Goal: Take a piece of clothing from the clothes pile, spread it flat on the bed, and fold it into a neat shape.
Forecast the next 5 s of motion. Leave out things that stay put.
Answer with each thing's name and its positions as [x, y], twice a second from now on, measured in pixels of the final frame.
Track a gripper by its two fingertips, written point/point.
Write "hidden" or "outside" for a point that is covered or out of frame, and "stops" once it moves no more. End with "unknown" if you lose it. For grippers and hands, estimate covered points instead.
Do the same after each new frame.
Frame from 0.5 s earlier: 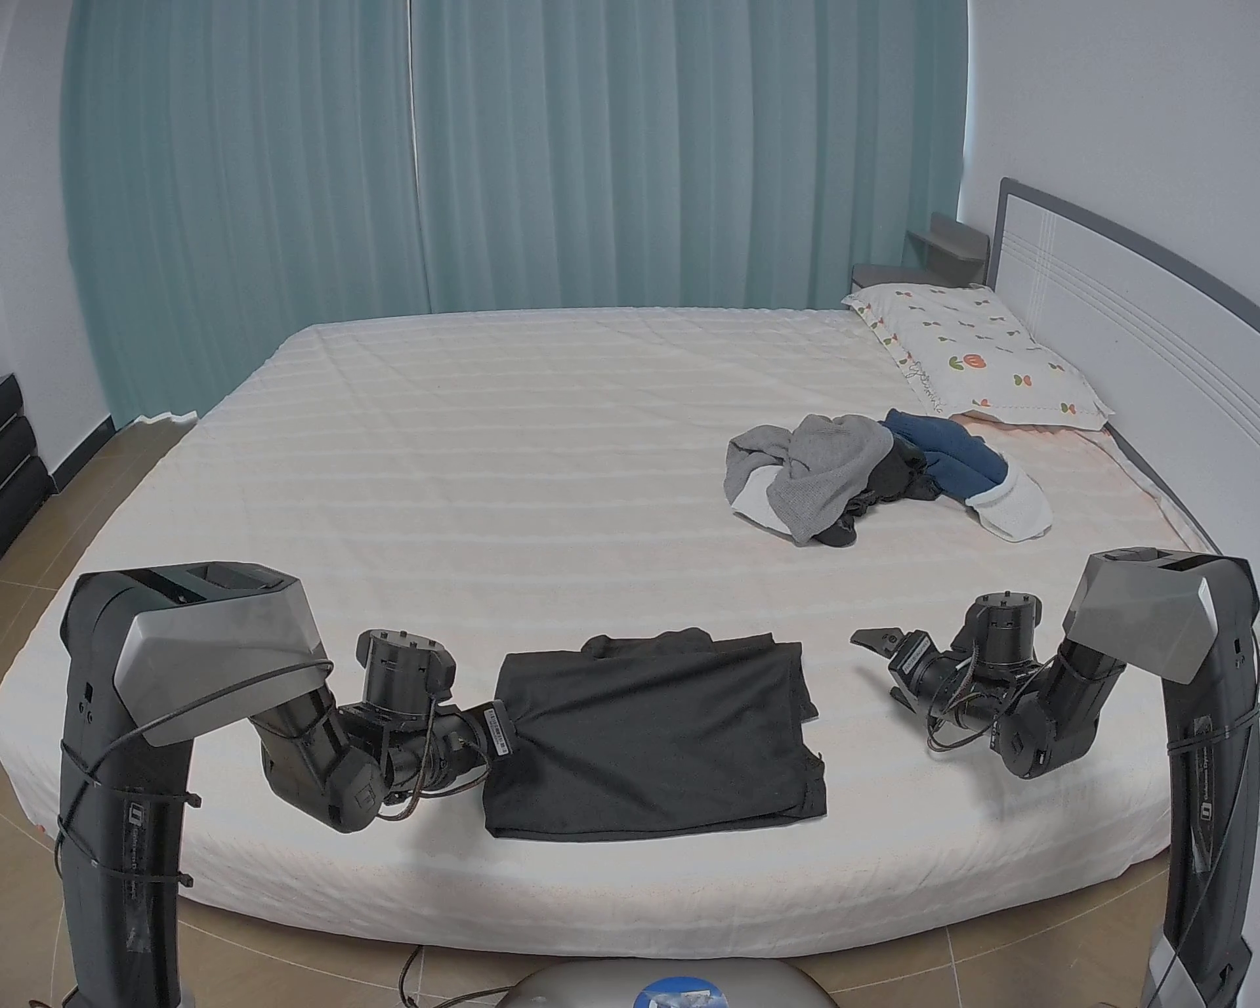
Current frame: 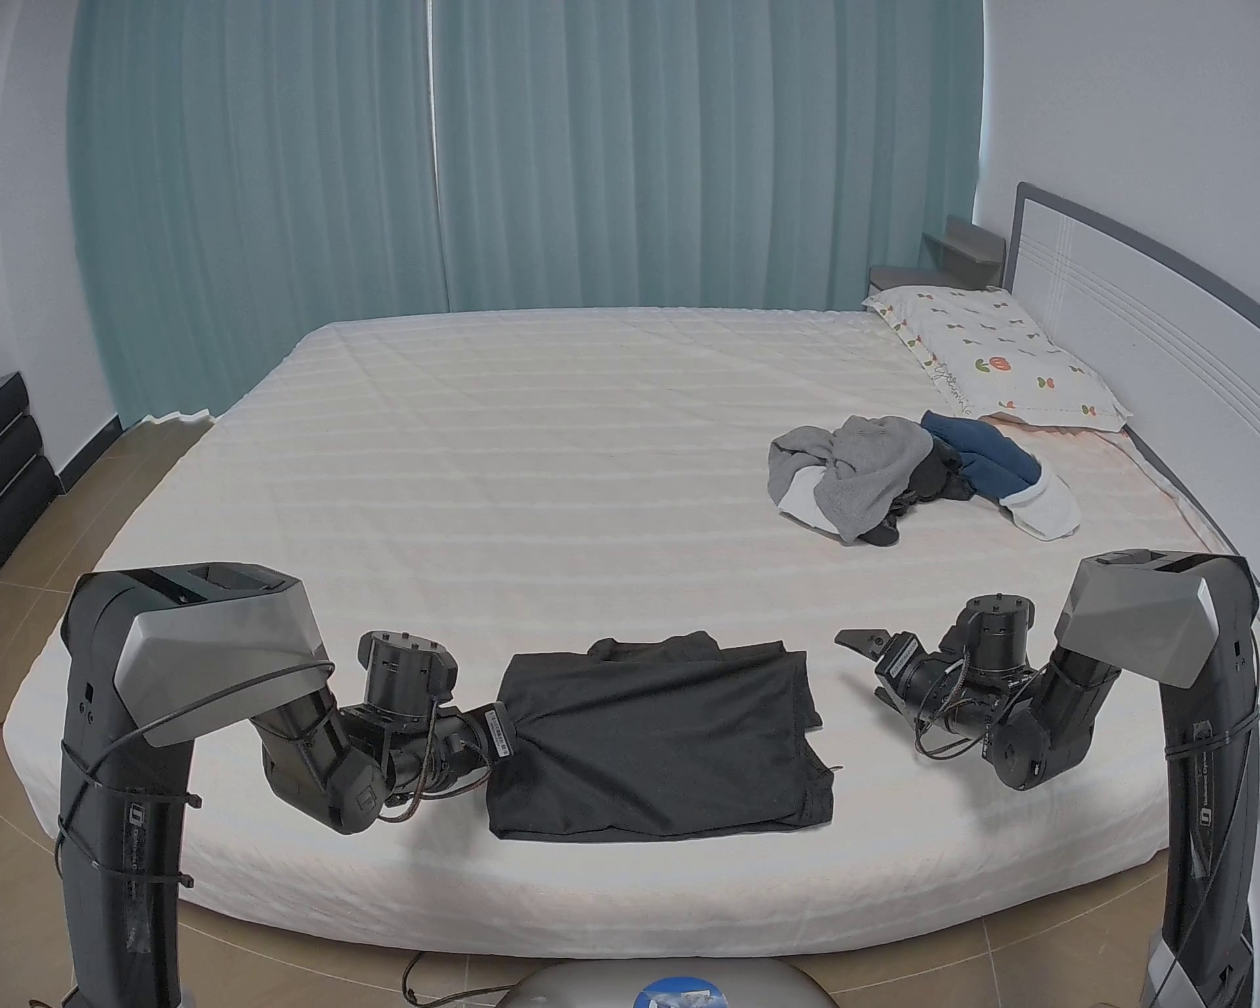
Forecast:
robot's left gripper: [500, 730]/[506, 728] [496, 730]/[501, 728] [491, 731]/[496, 730] [494, 745]/[499, 743] [469, 758]/[547, 733] [502, 694]/[566, 654] [513, 678]/[516, 676] [497, 678]/[501, 675] [467, 681]/[528, 631] [394, 623]/[465, 573] [217, 590]/[301, 548]
robot's right gripper: [847, 627]/[883, 681] [825, 646]/[865, 698] [824, 649]/[864, 701] [824, 649]/[864, 701] [824, 651]/[864, 702] [823, 651]/[863, 702] [823, 651]/[863, 702] [824, 651]/[863, 702] [835, 625]/[877, 675] [907, 570]/[962, 614] [1064, 566]/[1122, 582]

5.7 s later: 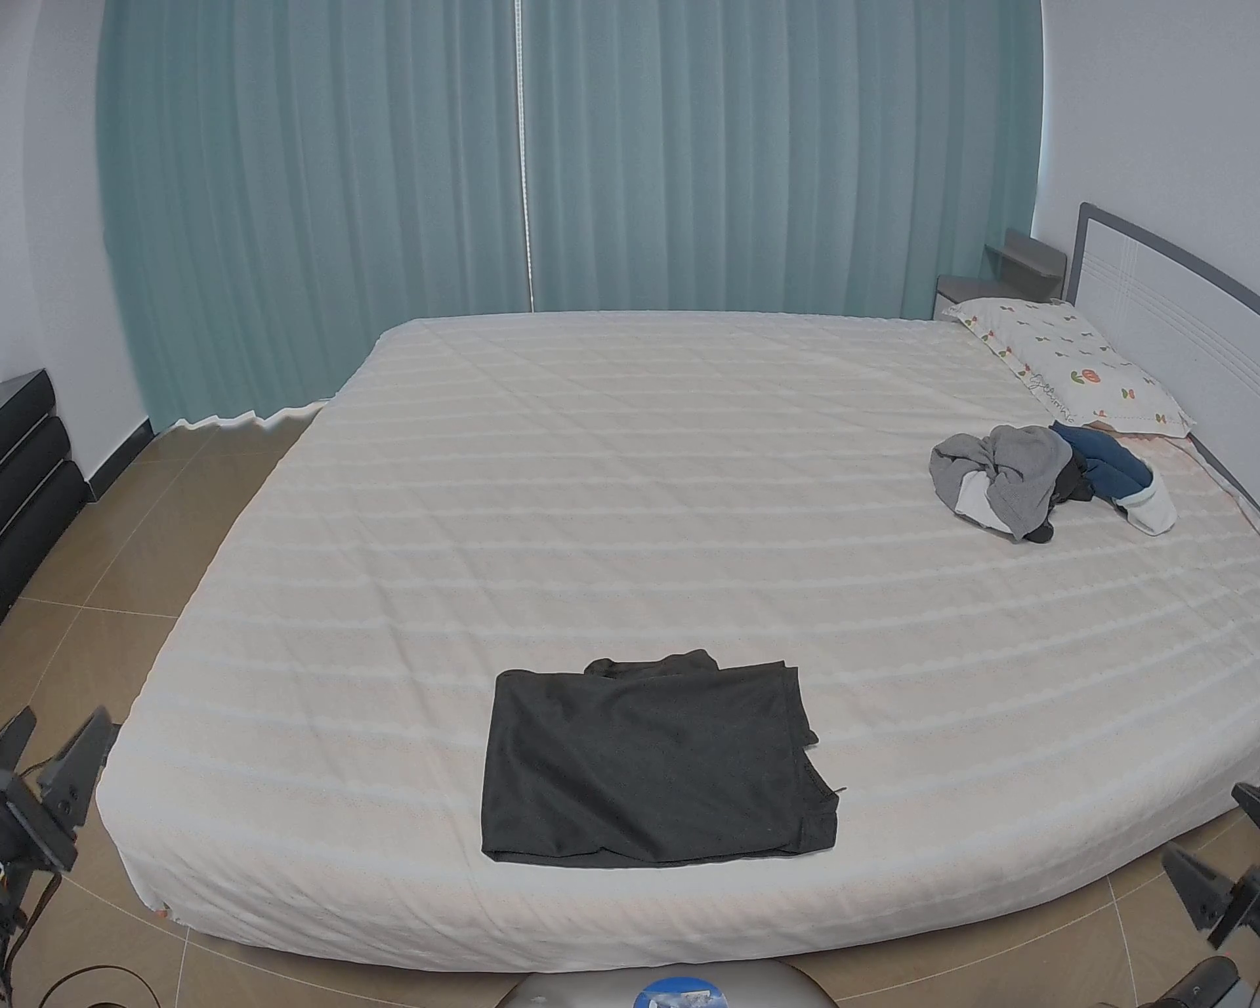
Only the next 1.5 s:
robot's left gripper: [34, 712]/[106, 713] outside/[26, 788] [19, 808]/[102, 848] [73, 834]/[162, 903]
robot's right gripper: [1175, 831]/[1239, 779] [1238, 817]/outside [1202, 829]/outside [1175, 856]/[1244, 811]

